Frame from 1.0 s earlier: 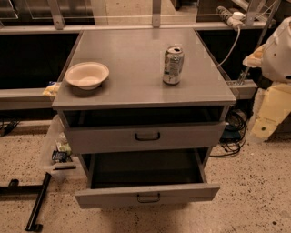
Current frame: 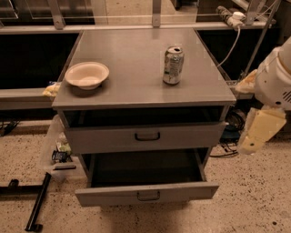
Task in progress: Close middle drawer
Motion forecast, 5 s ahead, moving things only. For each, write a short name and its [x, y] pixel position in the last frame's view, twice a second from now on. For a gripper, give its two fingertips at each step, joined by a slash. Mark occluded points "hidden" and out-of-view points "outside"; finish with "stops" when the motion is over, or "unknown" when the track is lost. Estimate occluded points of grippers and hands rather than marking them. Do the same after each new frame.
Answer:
robot gripper with yellow fingers: [236, 88]/[241, 152] [224, 134]/[227, 169] [212, 180]/[213, 186] [211, 186]/[212, 192] [209, 200]/[211, 206] [199, 206]/[201, 212] [197, 208]/[199, 214] [194, 205]/[196, 211] [191, 202]/[193, 208] [188, 194]/[189, 199] [185, 187]/[186, 192]

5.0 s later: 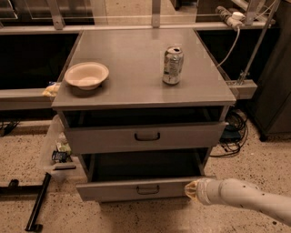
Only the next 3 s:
grey drawer with black handle: [146, 173] [146, 170] [145, 166] [145, 163] [145, 160] stops
robot gripper with yellow fingers: [185, 187]/[186, 192] [182, 182]/[183, 187] [180, 176]/[181, 181] [179, 172]/[180, 176] [179, 167]/[180, 171] [178, 172]/[179, 176] [181, 180]/[181, 185]

